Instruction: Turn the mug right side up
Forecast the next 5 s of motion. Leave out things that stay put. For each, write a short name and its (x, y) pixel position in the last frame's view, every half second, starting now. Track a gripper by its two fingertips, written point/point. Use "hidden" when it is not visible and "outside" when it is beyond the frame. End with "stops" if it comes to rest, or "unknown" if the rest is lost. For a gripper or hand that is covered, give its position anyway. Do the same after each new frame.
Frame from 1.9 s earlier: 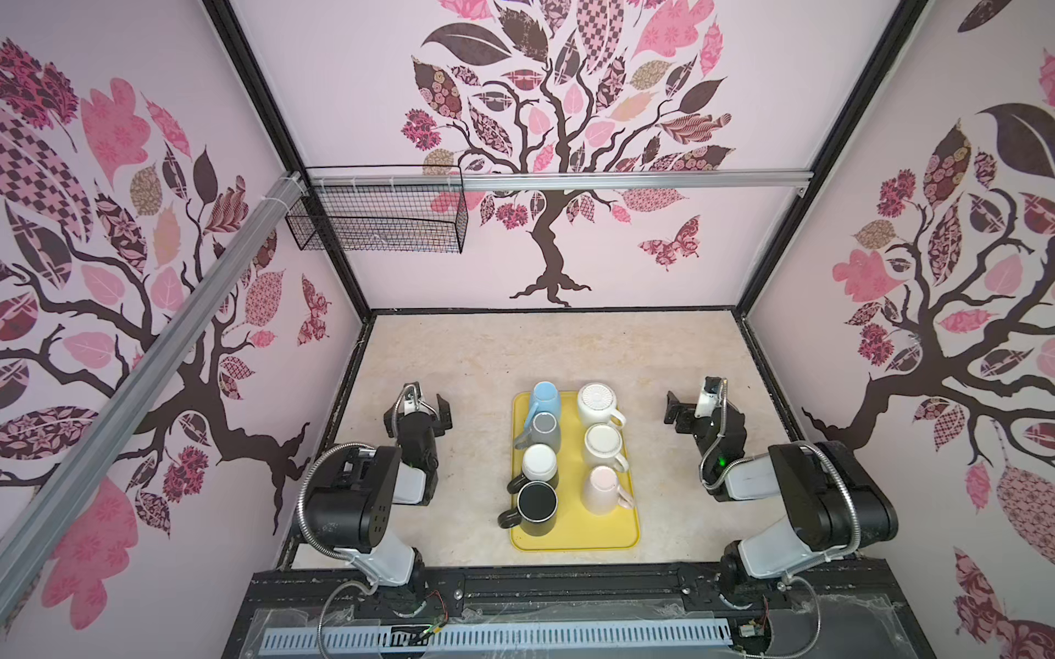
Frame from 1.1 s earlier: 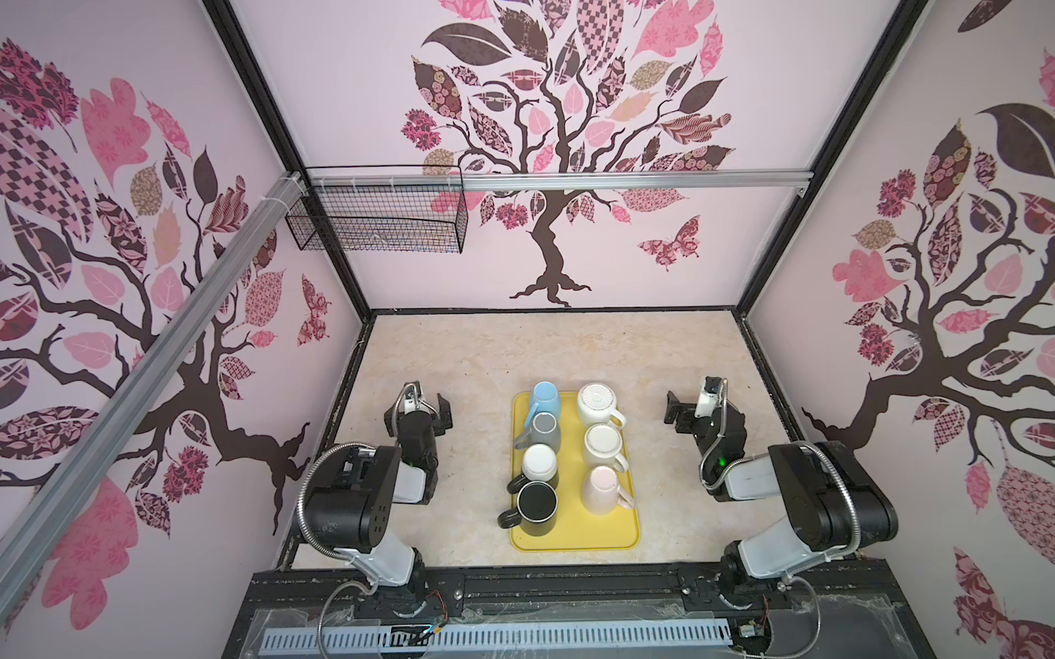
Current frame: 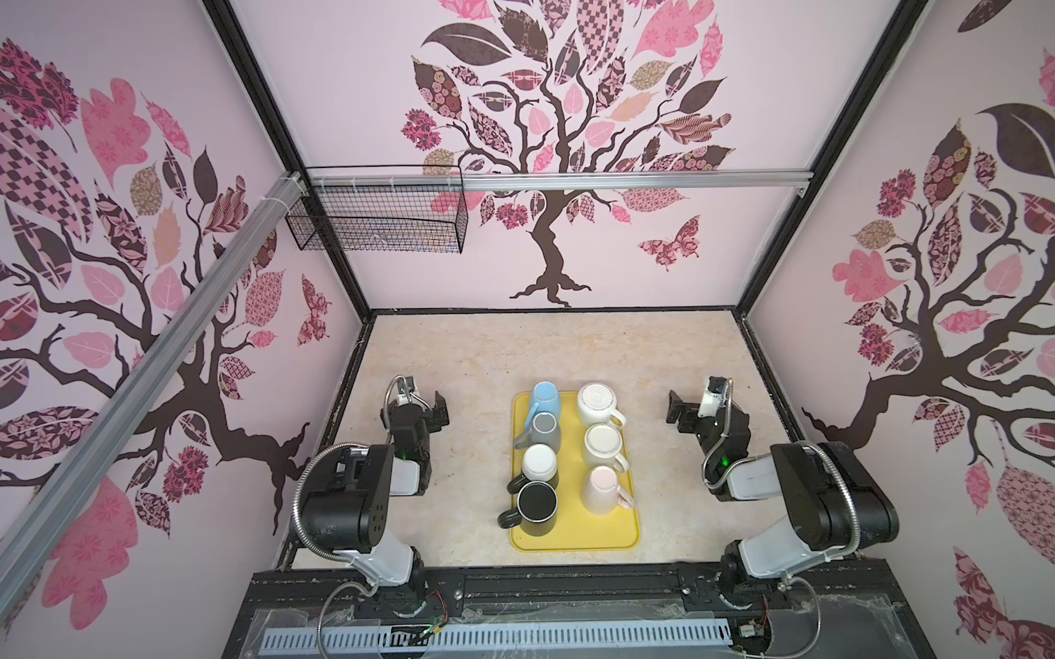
left gripper: (387, 399)/(437, 390) (411, 375)/(459, 370) (474, 408)/(500, 407) (503, 442)/(519, 446) (509, 468)/(526, 479) (505, 475)/(523, 486) (496, 500)/(510, 514) (500, 505)/(514, 519) (506, 509)/(519, 524) stops
right gripper: (671, 390)/(668, 420) (676, 346)/(670, 379) (655, 369)/(655, 401) (636, 385)/(640, 418) (625, 392)/(628, 428) stops

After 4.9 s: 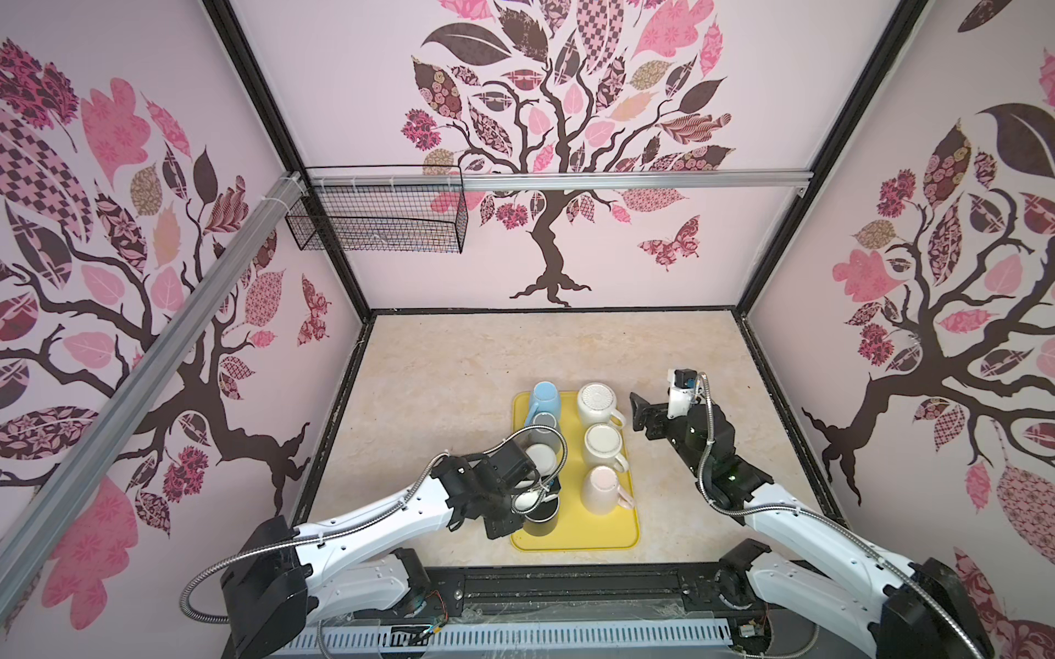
black mug: (537, 509) (539, 509) (541, 508) (543, 498) (555, 469) (562, 411) (563, 370) (580, 344) (592, 341) stops
left gripper: (513, 512)/(521, 524) (516, 514)/(522, 523) (518, 516)/(523, 522) (518, 508)/(523, 514) (530, 484)/(536, 490) (545, 436)/(551, 440) (554, 397)/(558, 403) (574, 369)/(577, 376) (586, 366)/(589, 372) stops
right gripper: (631, 394)/(635, 428) (630, 393)/(635, 428) (629, 393)/(634, 428) (627, 394)/(633, 429) (633, 387)/(639, 424) (641, 383)/(653, 423) (629, 388)/(639, 413) (611, 383)/(614, 392) (604, 372)/(606, 382) (600, 366)/(602, 375) (600, 367)/(602, 374)

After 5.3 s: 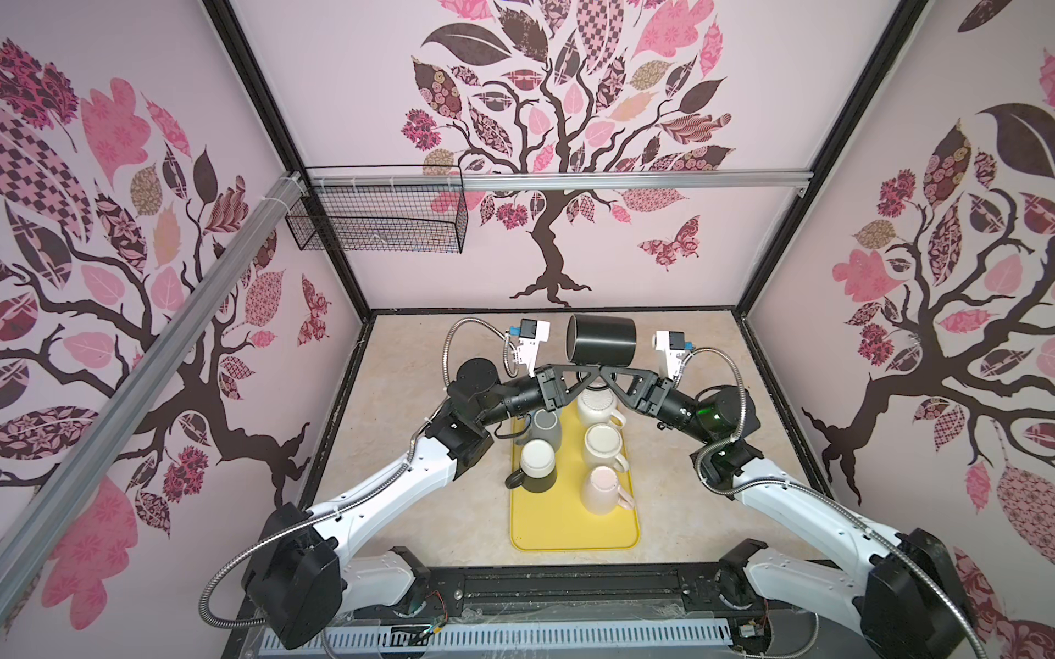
black mug: (602, 344) (592, 351) (636, 305) (649, 311) (660, 324) (664, 338) (663, 352) (663, 360) stops
left gripper: (595, 369)/(598, 376) (582, 382)/(592, 392) (526, 402)/(532, 428) (524, 403)/(530, 429) (524, 405)/(529, 431) (525, 406)/(530, 432) (526, 407)/(531, 433) (530, 407)/(533, 435) (532, 410)/(534, 438) (532, 410)/(534, 438) (529, 418)/(530, 446)
right gripper: (600, 367)/(602, 374) (595, 374)/(597, 381) (636, 325)/(638, 333) (649, 328)/(651, 336) (660, 336)/(661, 344) (664, 350)/(664, 358) (663, 363)/(664, 371) (663, 372)/(665, 380) (663, 378)/(666, 385) (661, 376)/(666, 389) (648, 370)/(652, 400)

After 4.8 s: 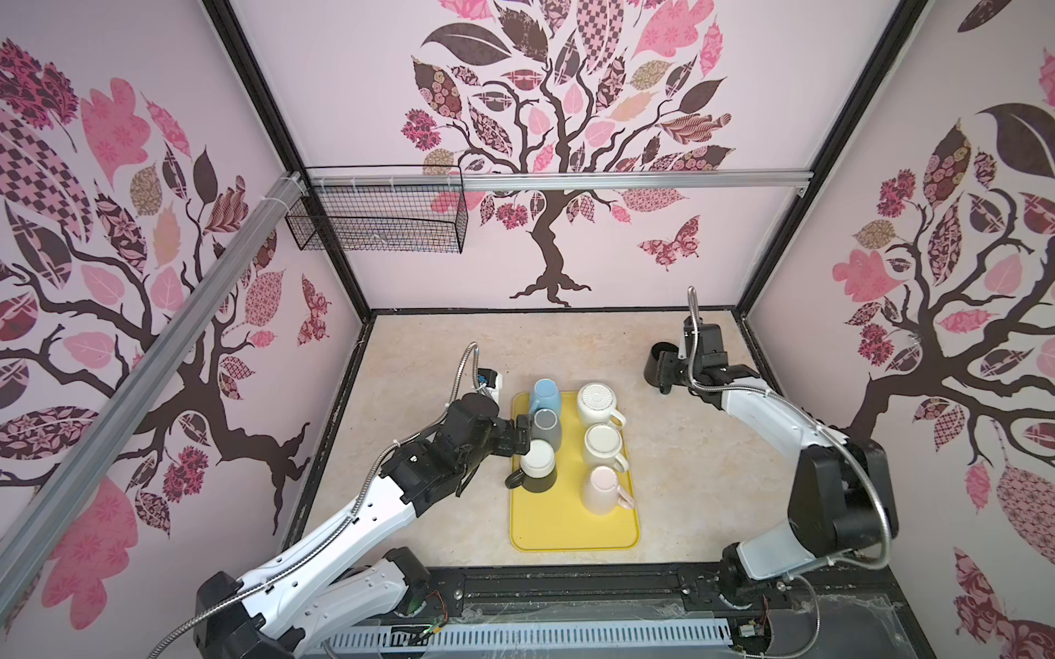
left gripper: (531, 415)/(532, 443) (526, 423)/(526, 451) (534, 436)/(526, 468) stops
right gripper: (664, 356)/(663, 386) (623, 392)/(636, 422) (634, 422)/(654, 452) (640, 436)/(662, 469) (631, 457)/(656, 483) (626, 469)/(645, 493) (623, 479)/(634, 502) (620, 489)/(623, 511) (616, 493)/(614, 508) (612, 496)/(609, 505) (607, 496)/(603, 502)

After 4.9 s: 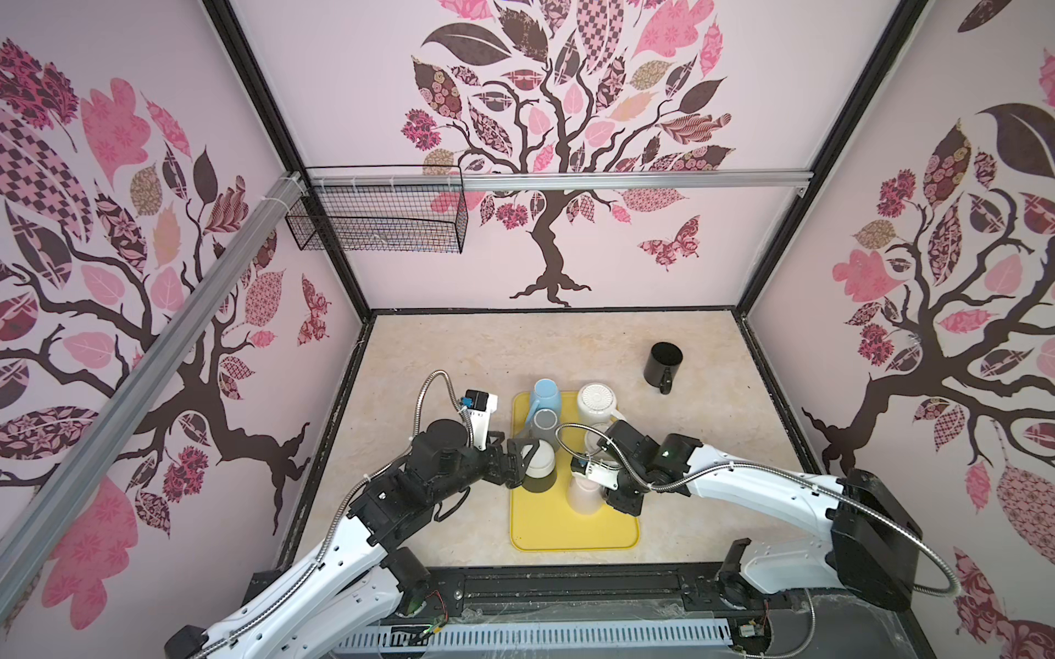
pale pink mug: (588, 489) (588, 491) (582, 466) (574, 428) (568, 398) (570, 379) (558, 374) stops
left gripper: (537, 442)/(524, 476) (537, 442)/(524, 476) (537, 442)/(524, 476) (535, 442)/(523, 476) (527, 422)/(528, 435) (527, 400)/(533, 408) (533, 394)/(539, 403) (539, 393)/(543, 401) (542, 392)/(546, 400) stops
right gripper: (607, 496)/(603, 502) (607, 496)/(603, 502) (601, 474)/(599, 480) (593, 442)/(591, 448) (578, 417)/(578, 424) (575, 403)/(575, 410) (563, 398)/(564, 405) (553, 395)/(554, 403) stops

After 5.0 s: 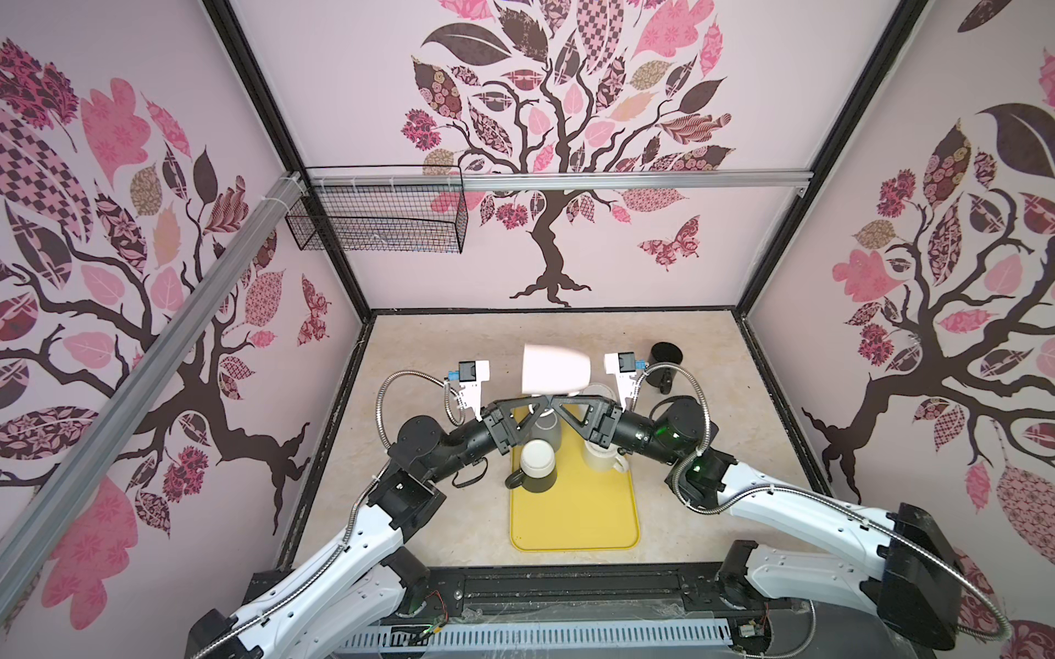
pale pink mug: (556, 374) (553, 362) (560, 351) (600, 346) (611, 345) (619, 343) (619, 344) (623, 353) (626, 357) (629, 360) (633, 362)
left gripper: (547, 397)/(551, 402) (547, 385)/(550, 392) (556, 374)/(558, 381) (593, 365)/(600, 368) (607, 362)/(614, 365) (616, 359)/(623, 362) (615, 359)/(622, 362) (616, 367)/(623, 371) (617, 372)/(624, 375) stops
right gripper: (554, 397)/(556, 407) (577, 398)/(588, 425) (609, 395)/(624, 437) (666, 381)/(667, 424) (664, 375)/(662, 415) (659, 372)/(658, 412) (652, 373)/(650, 410) (645, 374)/(645, 409) stops

